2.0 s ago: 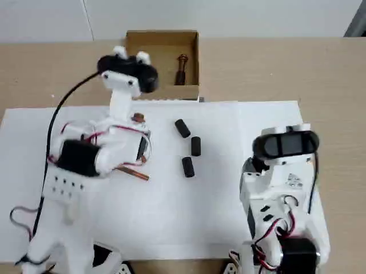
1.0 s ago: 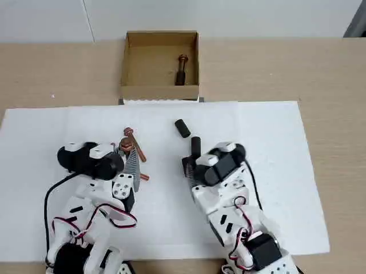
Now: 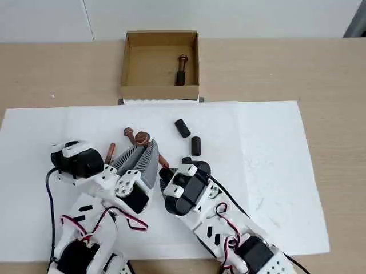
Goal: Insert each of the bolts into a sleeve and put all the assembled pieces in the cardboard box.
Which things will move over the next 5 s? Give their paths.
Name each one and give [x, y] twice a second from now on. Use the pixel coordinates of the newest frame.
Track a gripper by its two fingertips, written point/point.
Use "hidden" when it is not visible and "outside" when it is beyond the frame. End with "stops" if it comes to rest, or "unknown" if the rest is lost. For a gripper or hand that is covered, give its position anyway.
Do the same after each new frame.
copper bolt: [153, 152] [155, 155] [164, 163] [173, 172] [177, 176] [200, 161] [206, 157] hidden hidden hidden hidden
black sleeve: [169, 176] [171, 173] [172, 172] [173, 172] [174, 173] [198, 157] [205, 154] hidden hidden hidden hidden
left gripper: [144, 144]/[154, 140] [145, 146]/[155, 142] [154, 156]/[164, 152] [162, 162]/[173, 163] [141, 150]/[161, 152] [102, 143]/[109, 144] [103, 148]/[111, 148] [105, 149]/[112, 149] stops
right gripper: [162, 179]/[174, 170] [164, 176]/[176, 167] [165, 175]/[177, 166] [166, 175]/[178, 167] [166, 175]/[178, 167] [191, 161]/[204, 154] [195, 151]/[208, 145] [182, 120]/[195, 113] [169, 88]/[182, 82] [166, 80]/[180, 75] [170, 89]/[185, 84]

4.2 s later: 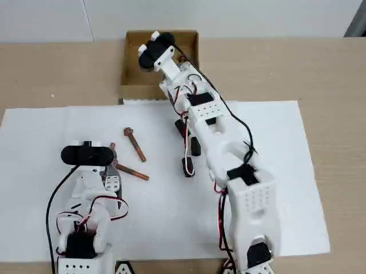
copper bolt with black sleeve: [181, 71] hidden hidden hidden [190, 70] [190, 70] [190, 70] [190, 70] [190, 70] [190, 70] hidden
right gripper: [164, 75]/[177, 69] [168, 84]/[182, 78] [171, 92]/[187, 88] [174, 100]/[193, 97] [178, 121]/[195, 116] [177, 127]/[192, 122] [176, 131]/[189, 125] [175, 127]/[188, 121] [174, 123]/[187, 118] [182, 114]/[195, 109] [207, 141]/[221, 137]

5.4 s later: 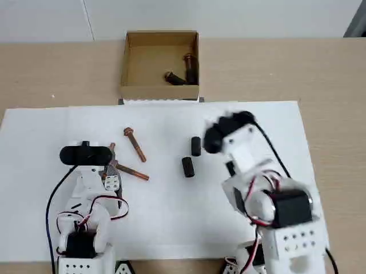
copper bolt: [135, 144] [135, 144] [135, 144] [135, 144] [135, 141] [135, 137] [137, 132] [141, 126] [137, 130] [135, 137] [141, 137]
black sleeve: [231, 170] [255, 165] [257, 159] [258, 159] [261, 158] [264, 158] [271, 160] [278, 164] [255, 159] [211, 154] [180, 164]
left gripper: [106, 151]/[113, 151] [93, 151]/[101, 152] [89, 136]/[111, 135] [104, 130]/[122, 130] [114, 129]/[128, 128] [122, 128]/[132, 127] [131, 125]/[138, 123] [137, 116]/[145, 115] [132, 121]/[143, 120] [128, 128]/[139, 126] [130, 130]/[141, 126]
right gripper: [225, 173]/[240, 169] [249, 171]/[263, 167] [251, 166]/[265, 163] [252, 166]/[266, 164] [254, 165]/[268, 164] [257, 164]/[271, 164] [263, 164]/[278, 165] [270, 165]/[285, 166] [247, 161]/[262, 160] [204, 159]/[218, 154] [174, 171]/[187, 162]

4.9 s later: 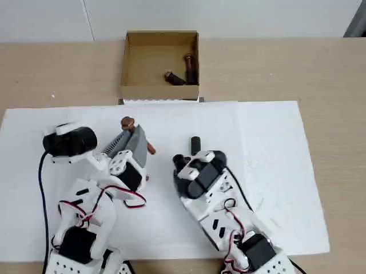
copper bolt: [140, 136] [147, 140] [154, 146] [166, 159] [180, 160] [195, 153] [210, 146] hidden hidden hidden hidden
black sleeve: [181, 164] [175, 165] [171, 166] [172, 166] [180, 161] [194, 152] [208, 143] hidden hidden hidden hidden
left gripper: [129, 129]/[140, 125] [136, 133]/[147, 128] [144, 138]/[155, 134] [155, 151]/[167, 149] [151, 156]/[162, 155] [135, 157]/[144, 156] [119, 157]/[126, 157] [118, 161]/[125, 161] stops
right gripper: [175, 171]/[188, 162] [170, 171]/[183, 162] [166, 171]/[178, 162] [166, 171]/[178, 163] [174, 166]/[187, 158] [188, 159]/[201, 150] [202, 151]/[215, 143] [194, 93]/[207, 87] [171, 63]/[183, 57] [149, 67]/[162, 58] [145, 70]/[163, 54]

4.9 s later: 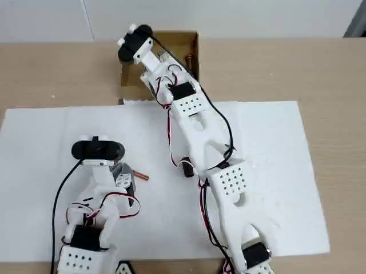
left gripper: [118, 163]/[125, 163] [118, 163]/[125, 163] [118, 163]/[125, 163] [118, 163]/[125, 163] [118, 163]/[125, 163] [118, 163]/[125, 163] [118, 163]/[125, 163] [117, 162]/[124, 161] [113, 159]/[120, 158] [109, 156]/[117, 155] [102, 155]/[115, 154]
right gripper: [144, 69]/[161, 52] [150, 74]/[169, 61] [157, 79]/[176, 71] [163, 83]/[183, 76] [179, 119]/[199, 115] [185, 138]/[204, 136] [187, 147]/[204, 144] [190, 148]/[205, 144] [196, 143]/[210, 140] [204, 144]/[218, 143] [220, 168]/[234, 167]

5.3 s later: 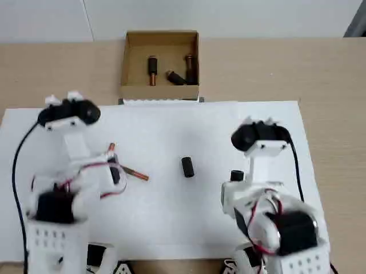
copper bolt: [129, 171] [129, 171] [129, 171] [129, 171] [129, 171] [127, 173] [135, 169] [147, 151] [142, 142] [140, 144] [140, 146]
black sleeve: [237, 179] [240, 180] [243, 182] [244, 182] [243, 183] [243, 183] [243, 181] [236, 179] [215, 181] [192, 177] [177, 175]
left gripper: [98, 154]/[114, 154] [100, 158]/[115, 159] [102, 162]/[117, 164] [104, 168]/[118, 166] [106, 174]/[118, 166] [110, 174]/[120, 166] [125, 164]/[132, 160] [141, 145]/[149, 143] [136, 133]/[146, 132] [130, 136]/[141, 133] [127, 138]/[137, 134]
right gripper: [229, 183]/[244, 182] [232, 183]/[247, 183] [234, 183]/[250, 184] [234, 183]/[251, 185] [234, 183]/[250, 186] [234, 183]/[250, 186] [234, 181]/[250, 183] [226, 180]/[243, 181] [207, 184]/[222, 180] [185, 181]/[198, 175] [171, 180]/[184, 172]

